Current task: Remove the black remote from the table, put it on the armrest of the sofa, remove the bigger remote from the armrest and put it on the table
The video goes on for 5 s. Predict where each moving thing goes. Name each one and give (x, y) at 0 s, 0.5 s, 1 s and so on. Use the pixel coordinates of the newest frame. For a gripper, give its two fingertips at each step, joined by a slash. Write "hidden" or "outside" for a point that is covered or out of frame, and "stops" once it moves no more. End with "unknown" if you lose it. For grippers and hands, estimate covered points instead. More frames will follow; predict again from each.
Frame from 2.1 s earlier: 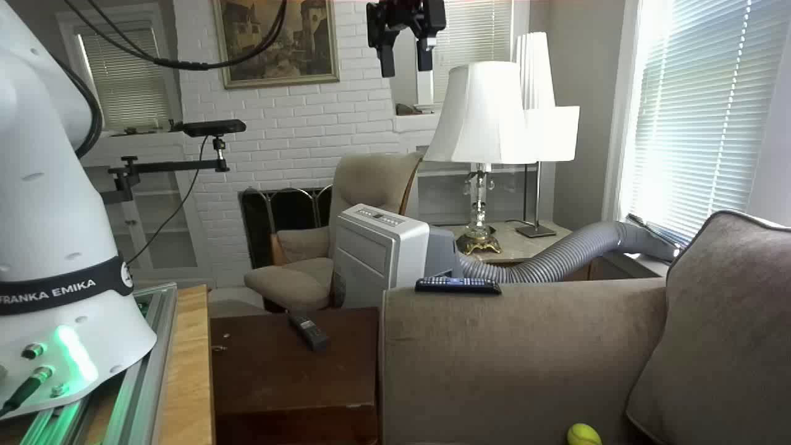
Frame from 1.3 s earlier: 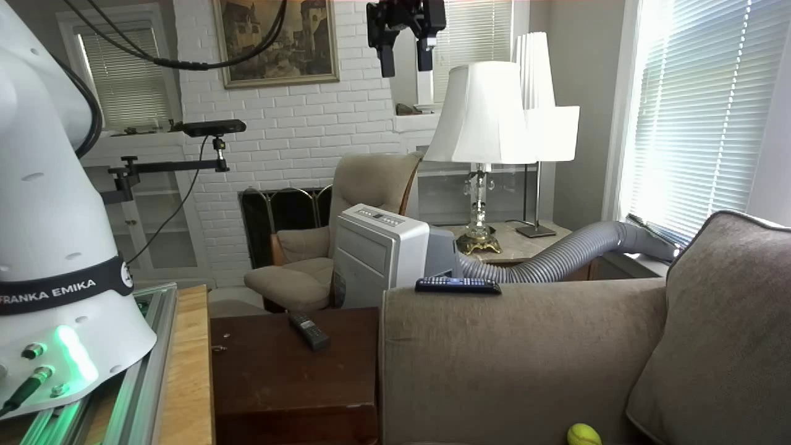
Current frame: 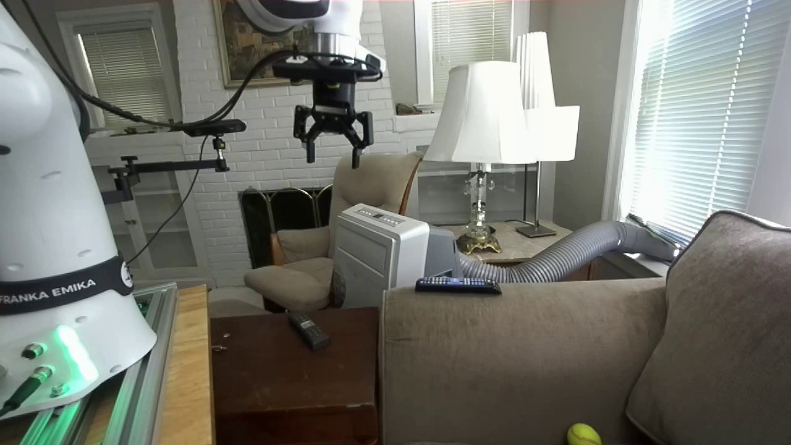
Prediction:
gripper: (355, 168)/(315, 163) (347, 197)/(307, 201) (343, 210)/(307, 218) (341, 215)/(306, 224) (327, 262)/(293, 273) (300, 289)/(268, 305) (307, 313)/(276, 329) (311, 304)/(282, 317) (312, 307)/(283, 320) (324, 312)/(295, 324) (317, 322)/(288, 334)

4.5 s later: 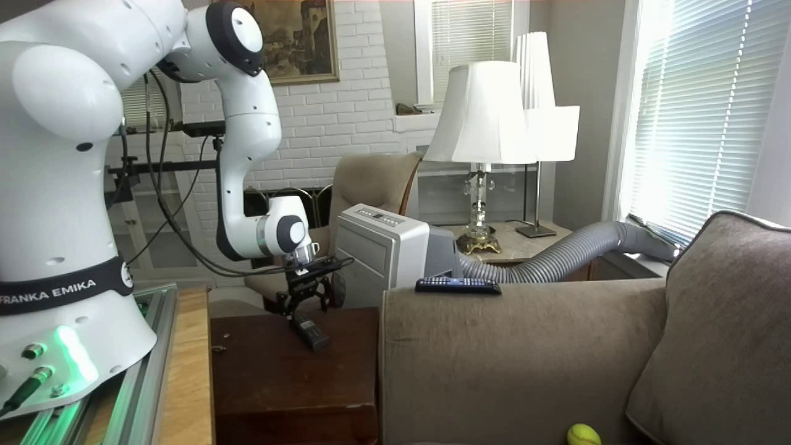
small black remote: (308, 330) (309, 330) (311, 329) (313, 327) (321, 318) (338, 285) (360, 250) (377, 233) (393, 218) (416, 216) (474, 215)
gripper: (323, 311)/(295, 324) (317, 321)/(288, 333) (318, 325)/(299, 333) (320, 323)/(304, 330) (328, 312)/(312, 318) (345, 278)/(327, 284) (368, 245)/(351, 251) (397, 217)/(380, 224) (398, 215)/(381, 222) (425, 210)/(407, 217) (488, 211)/(469, 219)

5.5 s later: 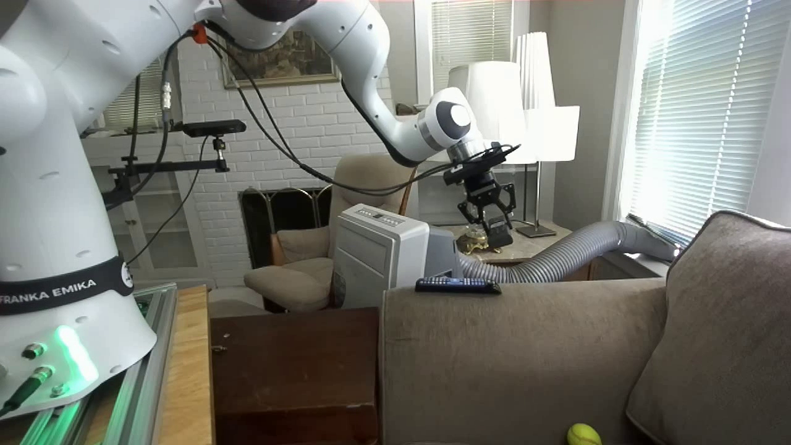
small black remote: (496, 230) (510, 240) (516, 256) (517, 270) (520, 277) (525, 277) (523, 281) (526, 285) (529, 293) stops
gripper: (511, 228)/(491, 235) (524, 238)/(504, 243) (533, 252)/(513, 256) (527, 268)/(506, 271) (531, 274)/(511, 278) (535, 272)/(516, 278) (532, 277)/(513, 283) (536, 281)/(517, 287) (539, 285)/(518, 292) (545, 269)/(512, 282) (528, 236)/(498, 249)

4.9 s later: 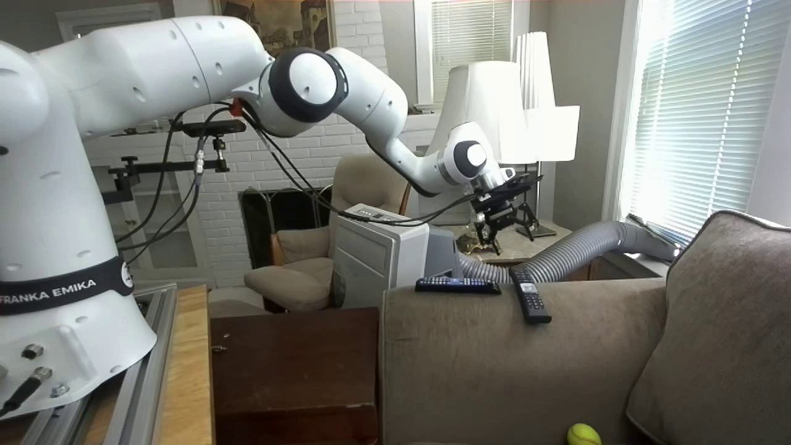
gripper: (531, 240)/(500, 254) (511, 210)/(481, 222) (499, 200)/(471, 213) (496, 204)/(468, 215) (482, 243)/(459, 247) (459, 274)/(445, 267) (454, 276)/(445, 264) (454, 285)/(447, 273) (447, 289)/(442, 277) (451, 286)/(445, 274) (461, 285)/(453, 275)

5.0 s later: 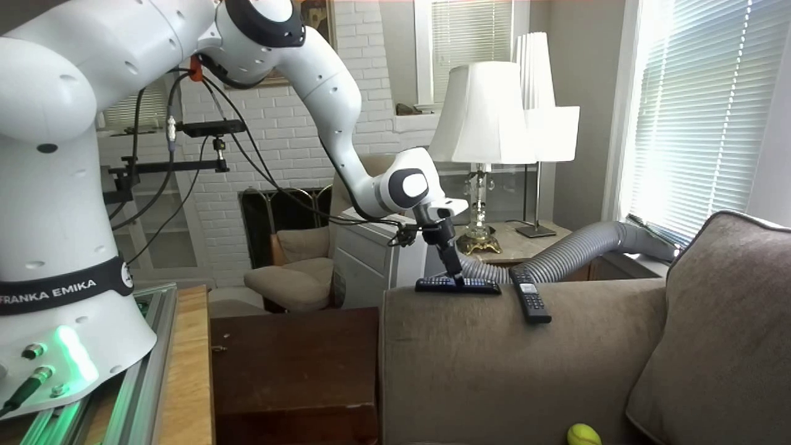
long black remote: (457, 286) (457, 286) (457, 287) (456, 283) (441, 267) (418, 247) (377, 250) (334, 268) (350, 280) (346, 300) (331, 323)
gripper: (461, 285)/(453, 275) (461, 288)/(453, 279) (461, 291)/(456, 285) (461, 291)/(457, 285) (449, 271)/(441, 268) (431, 249)/(418, 250) (395, 253)/(377, 253) (351, 274)/(330, 273) (362, 280)/(342, 285) (362, 301)/(343, 306) (343, 323)/(324, 326)

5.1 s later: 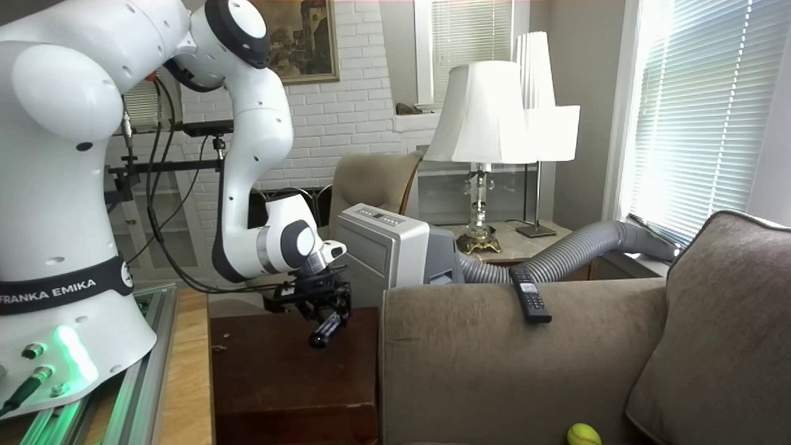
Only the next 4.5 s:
long black remote: (328, 329) (330, 334) (332, 340) stops
gripper: (343, 324)/(325, 328) (340, 330)/(324, 334) (346, 332)/(329, 336) (351, 332)/(334, 337) (356, 329)/(327, 336) (361, 302)/(330, 308) (349, 244)/(319, 247) (336, 222)/(308, 222) (341, 224)/(317, 221) (353, 214)/(335, 209)

